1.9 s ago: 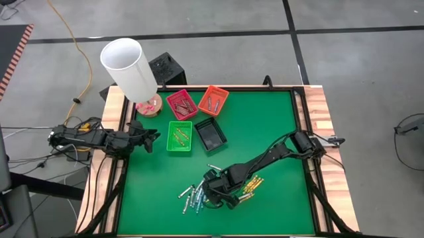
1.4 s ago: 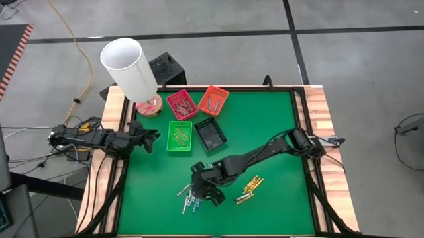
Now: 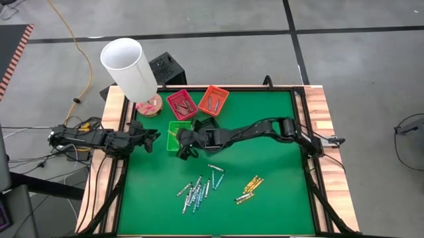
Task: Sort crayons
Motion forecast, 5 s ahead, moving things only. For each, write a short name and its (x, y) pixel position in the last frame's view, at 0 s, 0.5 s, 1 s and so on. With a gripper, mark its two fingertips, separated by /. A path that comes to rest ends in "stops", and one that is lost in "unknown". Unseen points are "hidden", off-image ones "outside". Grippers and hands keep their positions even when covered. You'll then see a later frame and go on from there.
yellow crayon: (245, 199) (245, 199) (245, 199) (245, 199) (245, 199) (245, 199) (245, 199) (245, 199) (247, 203) (249, 206) (250, 207)
robot's right gripper: (178, 136)/(178, 136) (179, 137)/(179, 137) (181, 137)/(182, 135) (179, 141)/(179, 138) (225, 163)/(225, 160) (253, 177)/(252, 175) (249, 183)/(249, 180) (249, 185)/(248, 182) (250, 187)/(249, 185) (247, 181)/(247, 180) (244, 179)/(244, 179)

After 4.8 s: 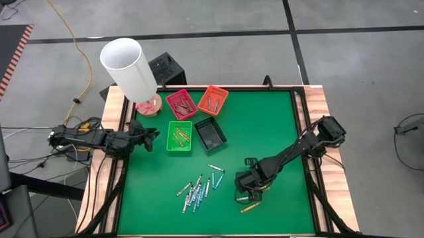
yellow crayon: hidden hidden hidden (214, 165) (205, 156) (194, 146) (182, 136) stops
robot's right gripper: (246, 180)/(246, 180) (241, 177)/(241, 177) (236, 179)/(236, 178) (217, 172)/(217, 172) (190, 149)/(190, 148) (177, 139)/(177, 139) (178, 136)/(178, 136) (179, 133)/(179, 133) (181, 134)/(181, 134) (181, 135)/(181, 132) (187, 138)/(187, 135)

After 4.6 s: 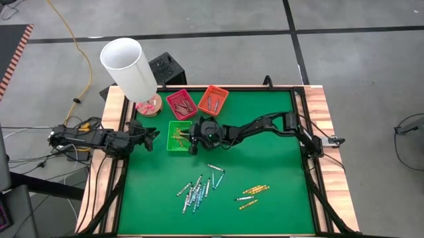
yellow crayon: (252, 189) hidden hidden hidden hidden hidden hidden hidden hidden (195, 159) (178, 141)
robot's right gripper: (180, 134)/(181, 131) (193, 143)/(194, 140) (236, 185)/(236, 181) (242, 193)/(242, 189) (246, 193)/(245, 190) (245, 193)/(244, 190) (244, 193)/(243, 190) (243, 190)/(242, 190) (230, 179)/(230, 179) (194, 160)/(194, 160) (178, 140)/(178, 140)

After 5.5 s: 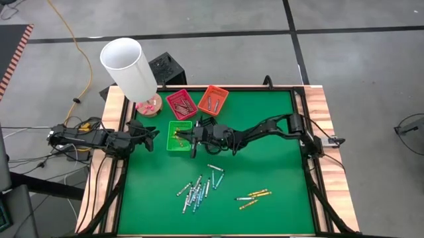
robot's right gripper: (176, 132)/(177, 132) (177, 129)/(177, 128) (177, 129)/(177, 129) (178, 128)/(178, 128) (178, 128)/(178, 128) (178, 130)/(178, 130) (178, 130)/(178, 129) (177, 132)/(178, 130) (219, 175)/(219, 173) (254, 192)/(255, 189) (251, 190)/(252, 187)

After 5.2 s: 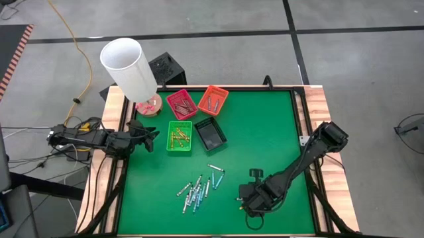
robot's right gripper: (248, 193)/(248, 190) (253, 197)/(253, 194) (251, 193)/(251, 191) (250, 193)/(250, 191) (250, 196)/(250, 193) (251, 199)/(250, 194) (251, 200)/(250, 194) (250, 198)/(250, 191) (257, 193)/(256, 186) (259, 191)/(258, 184) (255, 188)/(255, 186)

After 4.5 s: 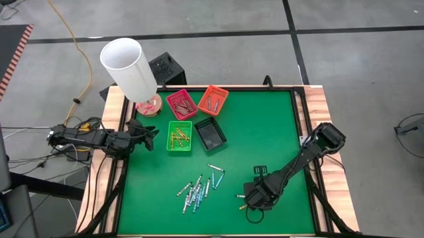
robot's right gripper: (259, 191)/(258, 184) (255, 188)/(255, 186) (248, 187)/(248, 186) (227, 176)/(227, 176) (207, 168)/(207, 168) (177, 135)/(177, 135) (172, 131)/(172, 131) (175, 131)/(176, 129) (177, 135)/(178, 131) (213, 150)/(213, 147) (237, 174)/(238, 171)

